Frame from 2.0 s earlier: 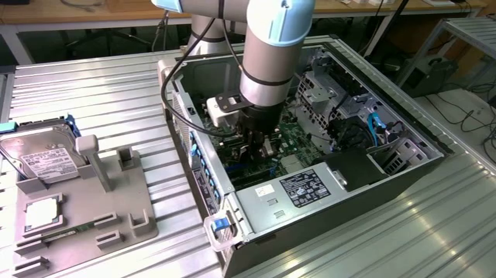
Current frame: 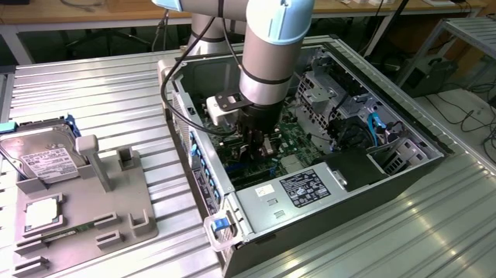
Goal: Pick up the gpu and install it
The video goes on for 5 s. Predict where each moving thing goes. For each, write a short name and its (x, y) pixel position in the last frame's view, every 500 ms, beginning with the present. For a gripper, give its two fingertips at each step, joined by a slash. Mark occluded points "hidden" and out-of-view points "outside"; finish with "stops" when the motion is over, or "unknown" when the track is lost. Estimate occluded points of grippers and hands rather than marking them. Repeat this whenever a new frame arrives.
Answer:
gripper: (247, 153)/(251, 160) (247, 155)/(250, 161) (247, 155)/(250, 162) (247, 155)/(250, 162) (246, 157)/(249, 163) (246, 157)/(249, 163) (245, 154)/(250, 163) (247, 147)/(252, 156) (249, 140)/(254, 149) (250, 136)/(255, 145) (252, 139)/(253, 142)

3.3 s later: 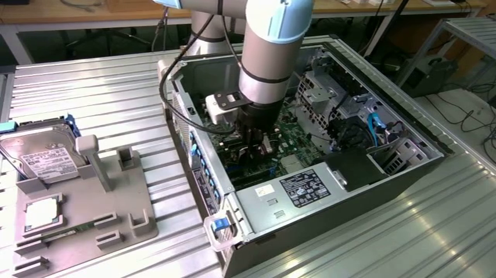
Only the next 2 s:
gripper: (246, 150)/(251, 159) (248, 142)/(253, 152) (250, 136)/(255, 146) (251, 138)/(254, 143) (252, 140)/(252, 141)

